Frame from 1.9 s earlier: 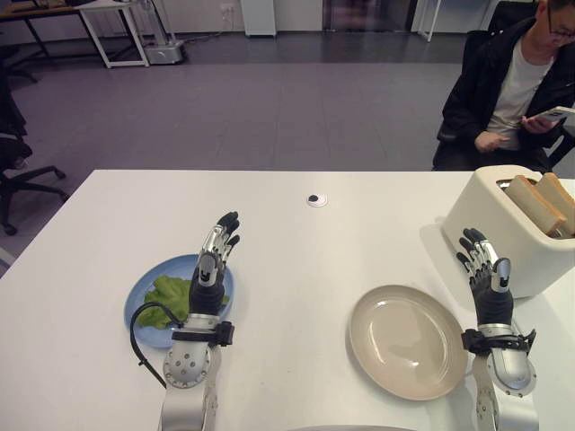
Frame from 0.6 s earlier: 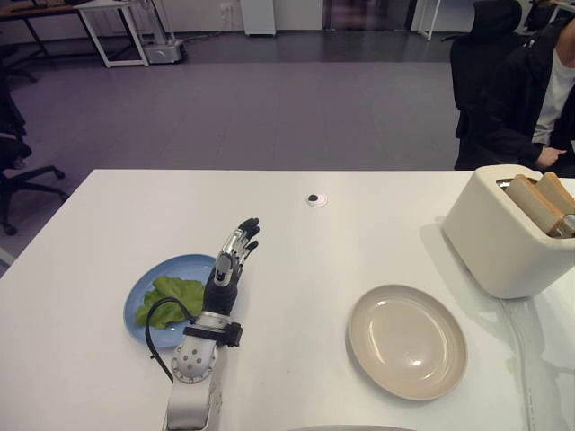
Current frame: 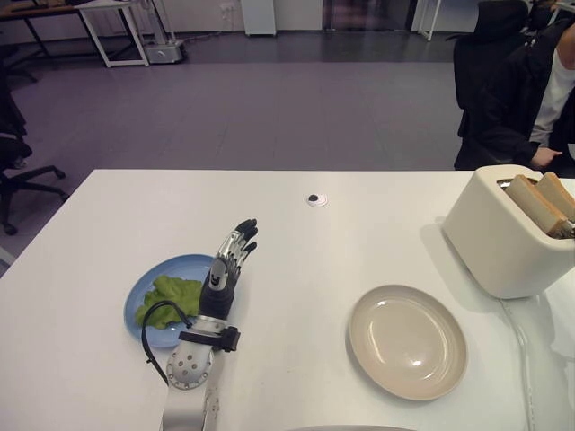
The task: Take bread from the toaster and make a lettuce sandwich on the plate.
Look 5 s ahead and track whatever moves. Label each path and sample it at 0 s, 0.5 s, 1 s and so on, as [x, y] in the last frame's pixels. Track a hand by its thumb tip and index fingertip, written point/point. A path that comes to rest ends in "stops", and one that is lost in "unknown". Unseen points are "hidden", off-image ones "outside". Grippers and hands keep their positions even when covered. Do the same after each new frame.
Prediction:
white bread slice: [555, 204] [553, 198] [570, 90] [409, 286] [417, 334] [405, 339] stops
green lettuce leaf: [174, 302] [174, 302] [174, 302] [174, 302] [174, 302] [174, 302] [179, 297] [183, 292] [239, 302] [330, 323] [420, 344]
blue plate: [179, 301] [179, 301] [179, 301] [179, 301] [179, 301] [179, 301] [177, 296] [174, 292] stops
left robot hand: [218, 261]/[254, 220] [215, 263]/[252, 220] [217, 261]/[253, 219] [220, 262]/[257, 219] [219, 262]/[256, 220] [215, 264]/[252, 221] [195, 274]/[219, 242] [175, 285]/[185, 264] [222, 301]/[230, 280] [314, 321]/[328, 292] [406, 341]/[425, 304]
right robot hand: [571, 230]/[573, 211] [565, 224]/[573, 203] outside [435, 272]/[431, 244] [436, 317]/[427, 290] [456, 278]/[422, 266] [483, 269]/[445, 248] [510, 260]/[467, 230] [523, 253]/[477, 220] [525, 248]/[479, 215] [528, 242]/[481, 210]

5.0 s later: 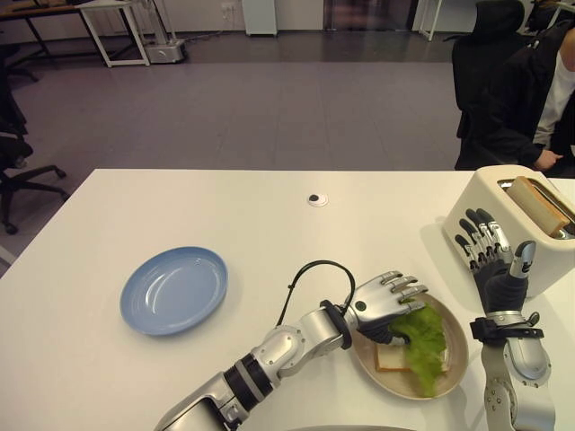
white bread slice: [405, 339] [405, 339] [405, 339] [405, 339] [405, 339] [405, 339] [405, 339] [405, 339] [405, 339] [401, 329] [394, 313]
white bread slice: [535, 209] [535, 209] [536, 206] [542, 193] [548, 179] [539, 119] [447, 303] [420, 326] [409, 336] [404, 327] [397, 312]
green lettuce leaf: [420, 344] [419, 341] [418, 339] [418, 339] [418, 339] [418, 339] [418, 339] [418, 339] [418, 339] [413, 329] [405, 312]
beige plate: [408, 342] [408, 342] [408, 342] [408, 342] [408, 342] [408, 342] [408, 342] [408, 342] [408, 342] [404, 332] [397, 314]
left robot hand: [406, 341]/[425, 304] [333, 294]/[357, 259] [269, 256]/[297, 221] [242, 258]/[275, 217] [216, 260]/[253, 213] [225, 258]/[261, 209] [224, 258]/[261, 208] [226, 260]/[263, 210] [275, 283]/[312, 231] [330, 334]/[358, 292] [368, 395]/[383, 370]
right robot hand: [528, 242]/[481, 210] [542, 229]/[517, 201] [555, 213]/[548, 188] [564, 180]/[559, 157] [573, 148]/[570, 126] outside [456, 265]/[445, 244] [428, 282]/[412, 260] [458, 261]/[417, 241] [476, 298]/[431, 276] [462, 390]/[435, 363]

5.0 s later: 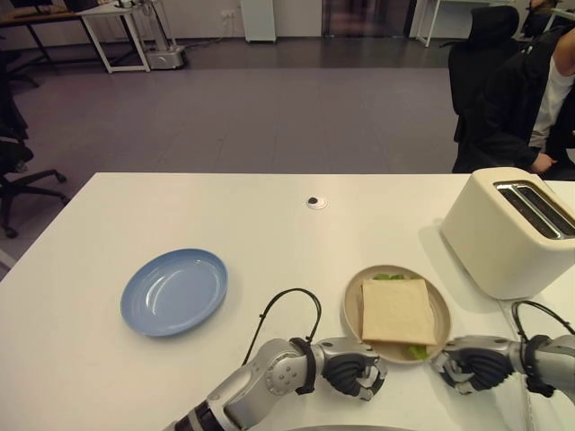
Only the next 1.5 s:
white bread slice: [394, 313] [349, 242] [347, 228] [347, 228]
white bread slice: [397, 312] [349, 239] [348, 224] [348, 224]
green lettuce leaf: [405, 312] [358, 241] [357, 227] [357, 227]
beige plate: [397, 314] [351, 242] [350, 229] [350, 229]
left robot hand: [368, 395]/[383, 370] [354, 305]/[360, 284] [322, 257]/[329, 224] [206, 261]/[238, 218]
right robot hand: [462, 390]/[435, 363] [380, 295]/[380, 271] [411, 251]/[396, 213] [476, 273]/[438, 235]

